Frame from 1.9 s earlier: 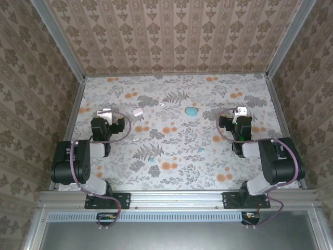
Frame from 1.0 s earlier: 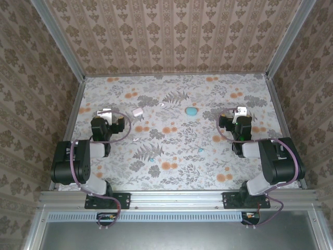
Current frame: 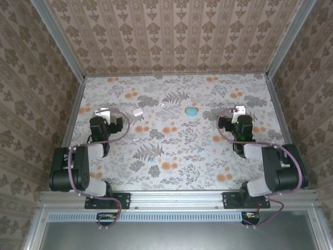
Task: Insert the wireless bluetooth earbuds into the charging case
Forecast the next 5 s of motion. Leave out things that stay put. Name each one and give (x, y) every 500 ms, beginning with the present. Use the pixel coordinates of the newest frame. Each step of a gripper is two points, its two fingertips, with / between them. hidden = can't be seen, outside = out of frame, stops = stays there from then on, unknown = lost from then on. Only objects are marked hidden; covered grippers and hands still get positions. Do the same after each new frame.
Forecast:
teal charging case: (191, 111) (191, 111) (191, 111) hidden hidden (193, 118) (190, 119) hidden hidden hidden (180, 114)
robot's left gripper: (100, 118)/(118, 117) (95, 116)/(114, 111) (119, 126)/(137, 125) (120, 126)/(138, 125) (121, 127)/(138, 126) (133, 124)/(149, 132) (153, 122)/(164, 137) (171, 115)/(179, 129) (180, 117)/(186, 131) (183, 119)/(185, 127) (177, 112)/(180, 118)
robot's right gripper: (222, 115)/(240, 115) (199, 107)/(216, 107) (186, 111)/(203, 110) (185, 114)/(201, 113) (187, 113)/(198, 112) (189, 118)/(198, 118) (183, 121)/(193, 120) (180, 127)/(189, 126) (181, 125)/(190, 125) (178, 124)/(188, 125) (185, 111)/(197, 115)

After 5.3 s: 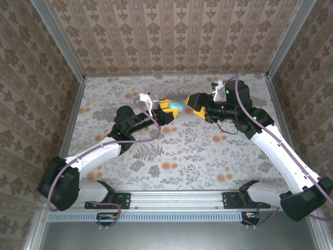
robot's left gripper: (174, 104)/(177, 109) (178, 101)/(181, 106) (178, 100)/(182, 106) (164, 100)/(171, 113) (173, 109)/(177, 122) (173, 105)/(176, 115) (174, 105)/(177, 116) (176, 105)/(178, 116) (176, 108)/(178, 116) (176, 110)/(177, 115) (173, 108)/(174, 113)
robot's right gripper: (186, 103)/(194, 111) (180, 98)/(184, 107) (180, 100)/(181, 103) (186, 105)/(188, 108) (181, 108)/(182, 111) (179, 107)/(181, 110) (179, 107)/(180, 110) (178, 108)/(179, 111) (178, 107)/(179, 110) stops

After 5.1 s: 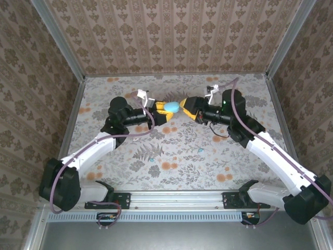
teal charging case: (172, 107) (166, 113) (165, 118) (165, 119) (165, 120) (165, 122) (165, 122) (165, 123) (165, 123) (165, 121) (164, 118)
robot's left gripper: (171, 108)/(172, 113) (166, 113)/(167, 119) (165, 118)/(165, 124) (165, 120)/(165, 126) (164, 120)/(165, 126) stops
robot's right gripper: (181, 104)/(184, 110) (187, 117)/(196, 110) (177, 127)/(183, 115) (171, 124)/(175, 114) (170, 119)/(176, 110) (169, 122)/(174, 109) (169, 127)/(172, 113) (168, 128)/(170, 115) (166, 128)/(169, 116) (166, 121)/(171, 111) (168, 110)/(176, 103)

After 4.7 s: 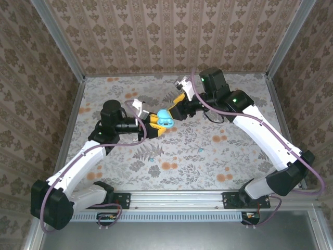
teal charging case: (165, 119) (163, 117) (163, 121) (153, 118) (139, 116) (128, 116) (123, 117) (121, 119) (122, 119) (123, 119) (132, 118)
robot's left gripper: (165, 123)/(166, 129) (164, 122)/(164, 127) (163, 123)/(164, 128) (154, 119)/(156, 124) (136, 118)/(139, 121) (126, 119)/(130, 121) (122, 120)/(126, 122) (120, 122)/(125, 123) (120, 122)/(125, 124) (122, 122)/(126, 124) (131, 120)/(135, 123)
robot's right gripper: (168, 111)/(175, 102) (170, 110)/(180, 104) (184, 106)/(203, 109) (192, 112)/(207, 119) (162, 148)/(172, 144) (152, 158)/(156, 153) (152, 160)/(156, 156) (151, 161)/(155, 156) (150, 161)/(153, 157) (155, 159)/(156, 157) (167, 141)/(169, 141)

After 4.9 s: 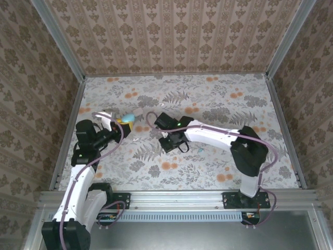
teal charging case: (128, 118) (146, 118) (151, 118) (153, 120) (155, 122) (155, 122) (156, 121) stops
robot's left gripper: (127, 121)/(131, 123) (145, 120)/(148, 124) (150, 120)/(153, 124) (151, 119)/(154, 124) (154, 122)/(156, 127) (154, 122)/(157, 127) (155, 121)/(158, 126) (154, 120)/(157, 125) (154, 118)/(157, 123) (154, 118)/(157, 123) (156, 123)/(159, 128)
robot's right gripper: (166, 147)/(168, 147) (167, 125)/(169, 124) (156, 128)/(157, 128) (156, 127)/(157, 126) (155, 120)/(156, 120) (155, 119)/(157, 119) (162, 128)/(163, 128) (158, 124)/(159, 123) (158, 121)/(159, 121) (158, 121)/(160, 121) (157, 115)/(159, 115)

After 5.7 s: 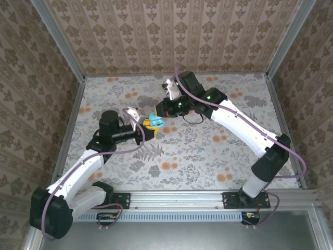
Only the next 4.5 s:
robot's right gripper: (156, 113)/(157, 113) (160, 115)/(161, 115) (157, 117)/(158, 117) (154, 116)/(156, 116) (152, 118)/(153, 118) (150, 118)/(151, 118) (150, 119)/(152, 119) stops

